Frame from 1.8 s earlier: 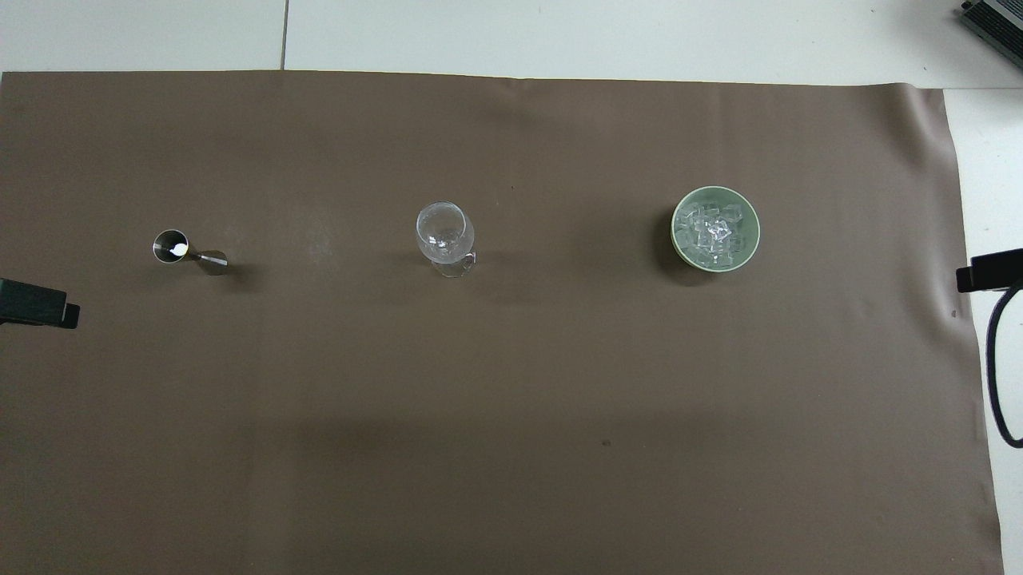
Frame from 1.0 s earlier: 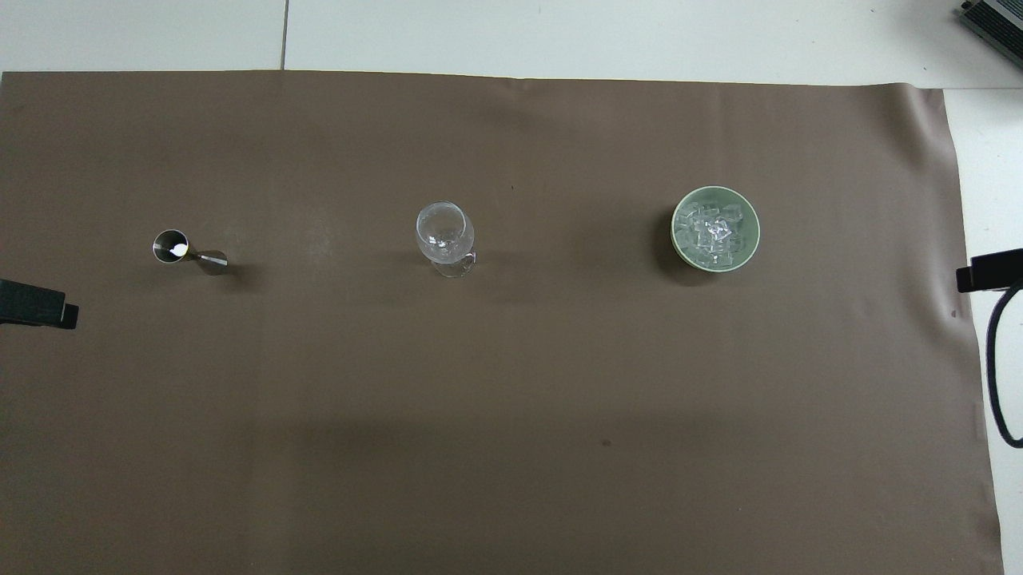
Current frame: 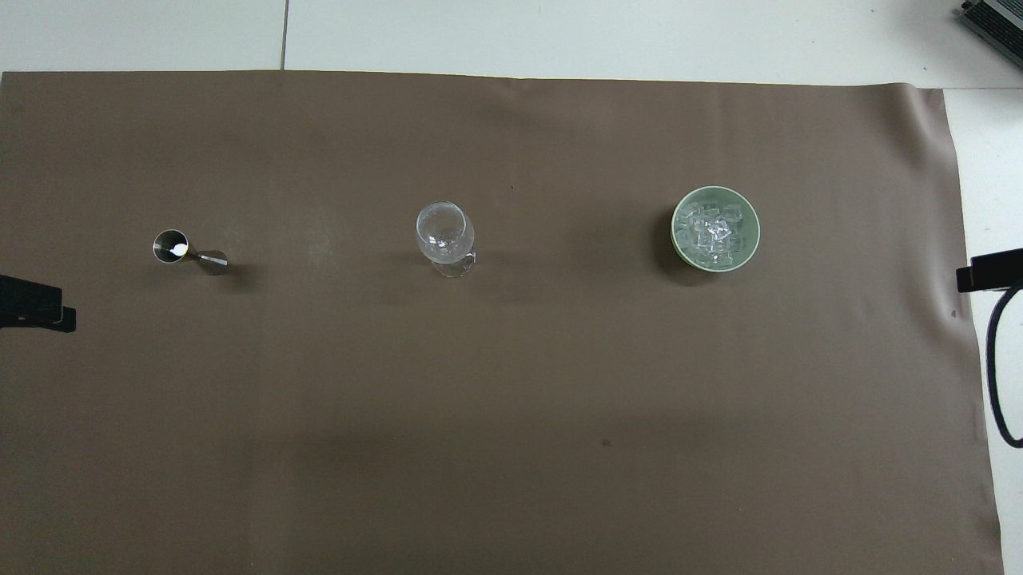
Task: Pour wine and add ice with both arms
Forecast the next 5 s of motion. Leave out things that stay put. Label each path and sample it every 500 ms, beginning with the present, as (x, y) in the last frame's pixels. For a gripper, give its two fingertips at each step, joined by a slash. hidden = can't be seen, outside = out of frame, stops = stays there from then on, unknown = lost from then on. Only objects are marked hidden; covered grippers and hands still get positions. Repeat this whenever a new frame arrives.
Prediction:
robot's left gripper: (64, 320)/outside (45, 324)/outside (55, 345)/outside (63, 336)/outside (26, 298)/outside (29, 246)/(10, 326) (33, 239)/(35, 313) (69, 236)/(82, 301) (86, 239)/(104, 299) (116, 246)/(135, 302) (138, 256)/(160, 309)

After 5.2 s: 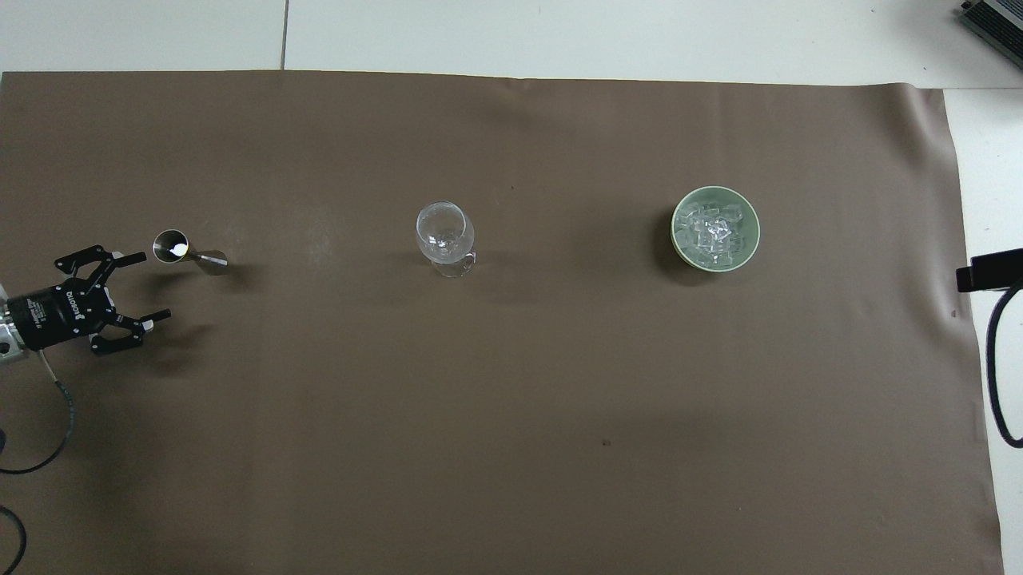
robot's left gripper: (144, 257)/(167, 308) (158, 245)/(185, 294) (154, 240)/(184, 287) (158, 240)/(188, 287) (173, 231)/(205, 278) (178, 226)/(211, 272) (177, 226)/(210, 272) (179, 226)/(210, 268) (187, 229)/(211, 261) (192, 231)/(211, 257) (196, 235)/(209, 252)

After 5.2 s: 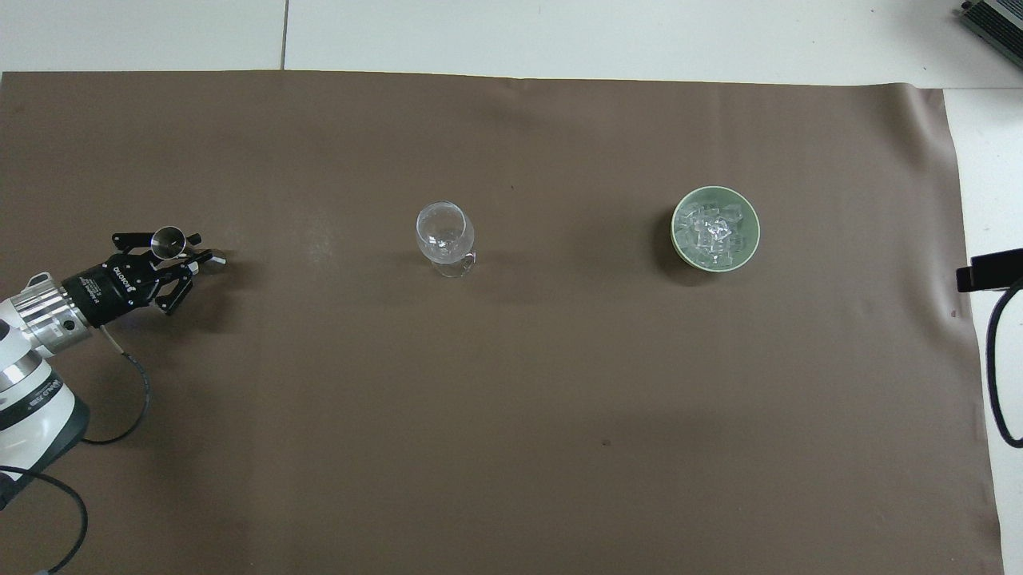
steel jigger: (187, 249) (189, 248) (192, 248) (192, 245) (193, 232) (208, 211) (242, 201) (272, 196) (317, 198) (353, 202) (365, 201)
robot's left gripper: (197, 236)/(208, 251) (201, 238)/(209, 248) (203, 238)/(211, 248) (204, 238)/(211, 248) (202, 225)/(209, 235) (222, 198)/(230, 210) (264, 192)/(272, 204) (283, 183)/(291, 196) (332, 187)/(339, 200) (368, 194)/(376, 207) (375, 191)/(382, 205)

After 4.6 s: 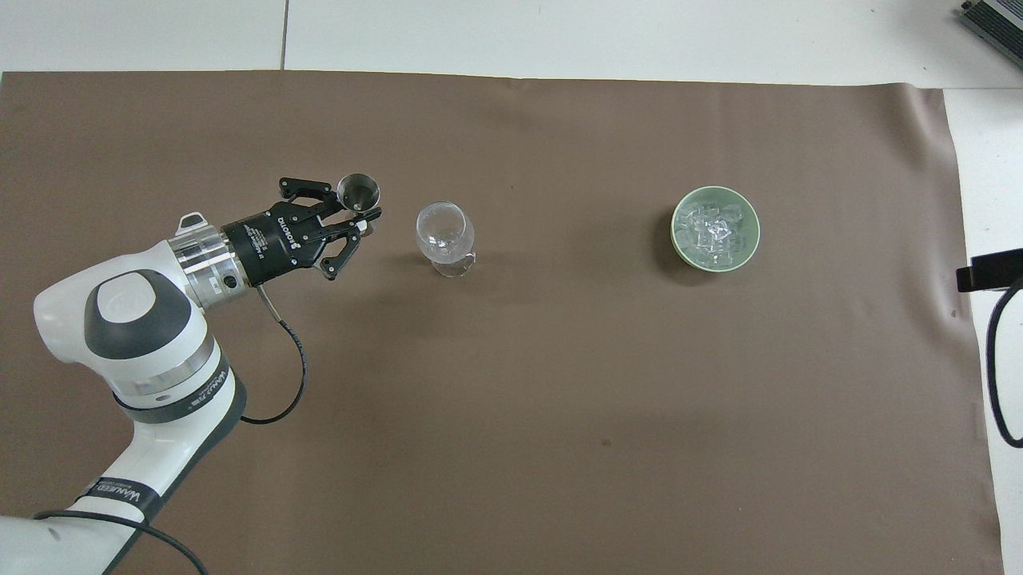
steel jigger: (358, 203) (367, 201) (375, 199) (380, 198) (381, 198) (381, 200) (383, 202) (384, 203) (386, 204) (390, 206) (394, 208)
robot's left gripper: (369, 194)/(376, 207) (379, 190)/(386, 203) (380, 188)/(388, 201) (389, 187)/(398, 200) (387, 186)/(395, 199) (392, 186)/(399, 200) (386, 184)/(394, 198) (386, 185)/(394, 198) (389, 187)/(396, 200) stops

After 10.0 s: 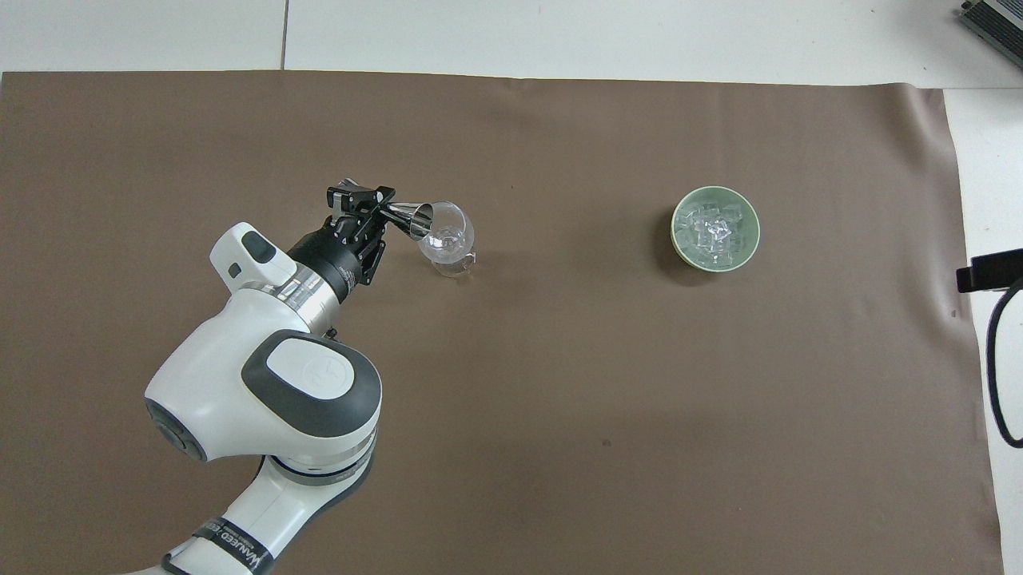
robot's right gripper: outside/(966, 279) outside/(967, 279) outside/(968, 279) outside/(969, 279) outside/(969, 279) outside/(969, 279) outside/(970, 279) outside/(969, 275) outside/(942, 267) (926, 266)/(845, 263) (820, 248)/(754, 248)

